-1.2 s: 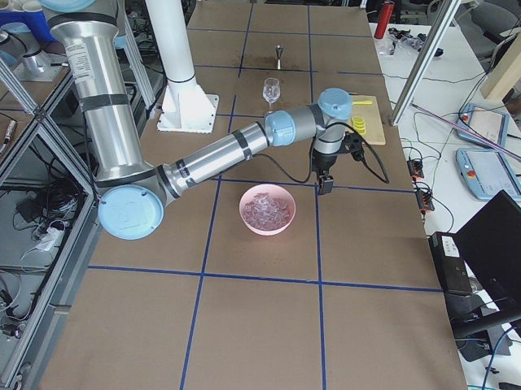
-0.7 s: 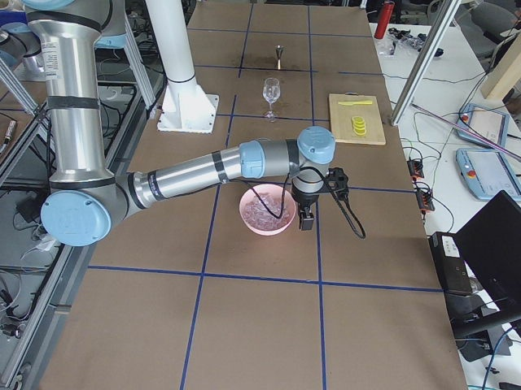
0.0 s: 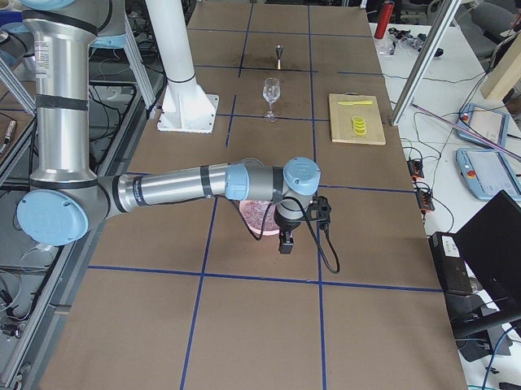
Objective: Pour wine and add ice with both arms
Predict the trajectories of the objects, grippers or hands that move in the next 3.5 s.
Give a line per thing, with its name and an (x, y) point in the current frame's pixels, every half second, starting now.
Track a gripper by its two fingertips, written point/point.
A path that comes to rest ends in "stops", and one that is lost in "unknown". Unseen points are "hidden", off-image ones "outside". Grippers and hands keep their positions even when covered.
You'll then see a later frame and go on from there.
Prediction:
robot's right gripper: (281, 222)/(282, 249) (279, 233)/(279, 260) (285, 241)/(286, 270) (291, 240)/(293, 269) stops

